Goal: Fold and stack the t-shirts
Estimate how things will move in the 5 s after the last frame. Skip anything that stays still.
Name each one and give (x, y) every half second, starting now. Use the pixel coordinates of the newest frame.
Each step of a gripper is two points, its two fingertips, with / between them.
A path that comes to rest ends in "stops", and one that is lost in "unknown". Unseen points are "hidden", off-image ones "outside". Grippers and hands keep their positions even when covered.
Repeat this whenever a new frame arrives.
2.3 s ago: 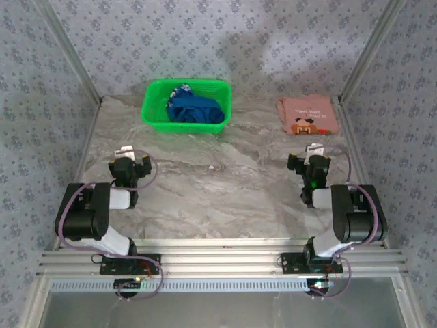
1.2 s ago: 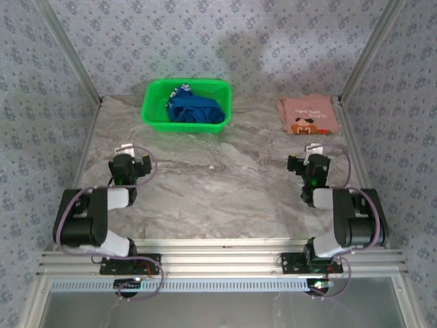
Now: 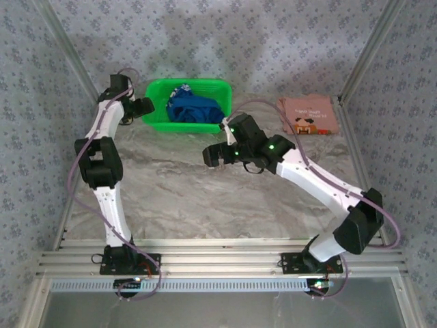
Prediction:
green plastic basket: (186, 105) (189, 117) (187, 135) (160, 137) (129, 136) (108, 130) (109, 126) stops
blue t-shirt: (193, 107) (195, 119) (194, 136) (200, 108) (237, 111) (250, 151) (218, 178) (215, 182) (214, 181) (220, 175) (234, 157)
robot's left gripper: (133, 117)/(150, 110) (146, 124)/(149, 122) (143, 151)/(145, 149) (137, 170)/(138, 168) (109, 169)/(109, 167) (108, 164)/(107, 161) (119, 163)/(111, 143) (109, 153)/(110, 126) (144, 163)/(162, 149) (181, 178)/(201, 171) (209, 160)/(210, 159)
robot's right gripper: (207, 156)/(231, 150) (194, 130)/(218, 127) (181, 137)/(202, 131) (186, 139)/(187, 138) (256, 51)/(257, 51) (239, 133)/(240, 134) (203, 152)/(217, 152) (244, 175)/(263, 176) (242, 204)/(255, 206) (241, 177)/(241, 177) (264, 141)/(264, 141)

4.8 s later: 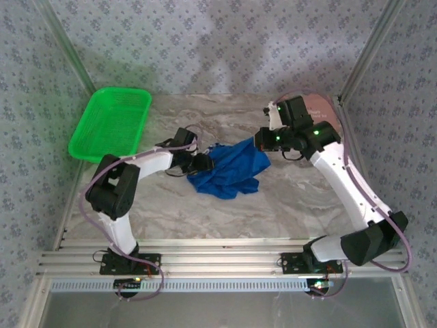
blue t-shirt: (229, 167) (244, 137) (241, 115) (246, 168) (257, 180) (257, 180) (257, 180) (256, 179) (256, 179) (253, 173) (243, 136)
robot's left gripper: (202, 170)/(210, 167) (212, 120)/(213, 120) (203, 67)/(203, 67) (178, 160)/(183, 158) (186, 157)/(201, 153) (198, 149)/(210, 148) (205, 150)/(216, 151) (208, 152)/(208, 152) (188, 123)/(188, 123) (182, 127)/(182, 127) (175, 92)/(175, 92)
robot's right gripper: (257, 142)/(257, 142) (288, 115)/(289, 115) (315, 88)/(315, 88) (303, 190)/(304, 190) (298, 188)/(315, 197) (295, 180)/(315, 191) (293, 185)/(313, 197) (294, 190)/(313, 203) (305, 188)/(320, 204) (305, 190)/(311, 198) (296, 148)/(296, 149)

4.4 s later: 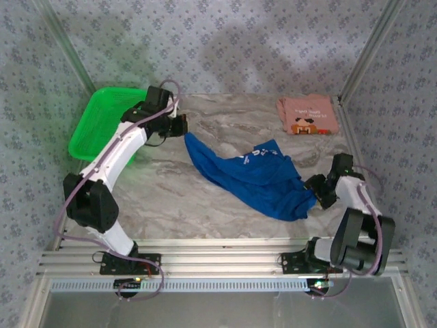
blue t-shirt: (255, 178) (245, 141) (235, 104) (238, 154) (238, 179) (238, 183) (238, 183) (238, 184) (238, 184) (237, 180) (236, 168)
robot's left gripper: (185, 129)/(185, 129) (178, 106)/(178, 106) (160, 37)/(160, 37) (129, 81)/(129, 81) (143, 161)/(143, 161) (143, 157)/(143, 157) (135, 169)/(135, 169) (135, 178)/(135, 178) (135, 177)/(135, 177) (135, 177)/(135, 177) (131, 161)/(131, 161)
robot's right gripper: (307, 188)/(317, 201) (294, 172)/(295, 172) (311, 82)/(312, 83) (310, 123)/(311, 123) (291, 198)/(292, 199) (285, 169)/(301, 179) (252, 130)/(269, 134) (231, 129)/(245, 132) (236, 130)/(250, 133) (245, 131)/(246, 132) (265, 91)/(265, 91)

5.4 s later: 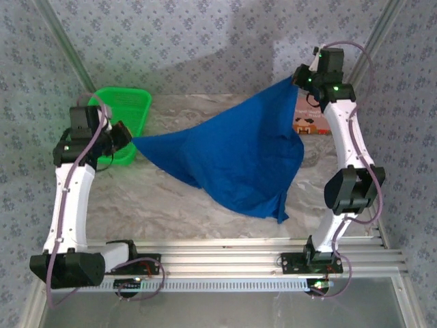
blue t-shirt: (236, 152) (229, 122) (231, 113) (240, 132) (255, 160) (255, 176) stops
robot's left gripper: (127, 135)/(127, 135) (115, 78)/(115, 78) (107, 51)/(107, 51) (125, 57)/(125, 57) (170, 119)/(170, 119) (215, 158)/(215, 158) (202, 155)/(215, 153) (199, 155)/(210, 154) (212, 165)/(221, 167) (203, 180)/(212, 183) (194, 194)/(204, 199)
robot's right gripper: (298, 73)/(298, 73) (324, 53)/(324, 54) (344, 65)/(344, 66) (346, 83)/(347, 84) (338, 129)/(339, 129) (334, 150)/(334, 151) (332, 153)/(333, 154) stops

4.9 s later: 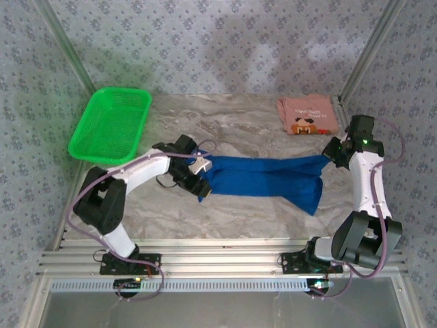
blue t-shirt: (254, 177) (254, 177) (254, 177) (254, 177) (254, 174) (251, 152) (234, 116) (227, 141) (237, 168) (249, 174) (249, 168)
robot's left gripper: (196, 190)/(207, 194) (198, 197)/(209, 202) (197, 198)/(207, 203) (198, 197)/(205, 200) (200, 188)/(200, 188) (152, 109)/(152, 109) (113, 57)/(113, 57) (85, 42)/(85, 42) (145, 47)/(145, 47) (183, 99)/(183, 99) (183, 95)/(183, 95)
robot's right gripper: (331, 155)/(331, 155) (330, 155)/(330, 155) (329, 156)/(329, 156) (329, 156)/(329, 156) (327, 153)/(328, 154) (337, 107)/(338, 107) (369, 69)/(370, 70) (386, 80)/(386, 80) (352, 95)/(352, 95) (330, 120)/(331, 120) (323, 110)/(323, 110)

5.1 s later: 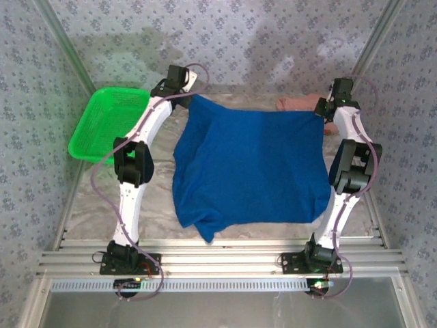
blue t-shirt: (249, 167) (249, 169) (250, 184) (250, 187) (250, 187) (250, 187) (250, 187) (250, 187) (250, 186) (249, 185) (237, 180)
robot's left gripper: (182, 94)/(182, 94) (186, 105)/(186, 105) (185, 158)/(185, 158) (193, 171)/(193, 171) (192, 179)/(192, 179) (195, 186)/(195, 186) (188, 185)/(204, 186) (176, 160)/(193, 152) (176, 161)/(190, 154) (167, 159)/(180, 153) (154, 152)/(170, 146)
robot's right gripper: (324, 110)/(324, 110) (326, 117)/(327, 118) (328, 144)/(328, 144) (328, 156)/(329, 156) (328, 158)/(329, 158) (328, 159)/(329, 159) (324, 161)/(334, 166) (304, 140)/(318, 148) (291, 151)/(304, 161) (295, 151)/(307, 162) (299, 151)/(310, 164)

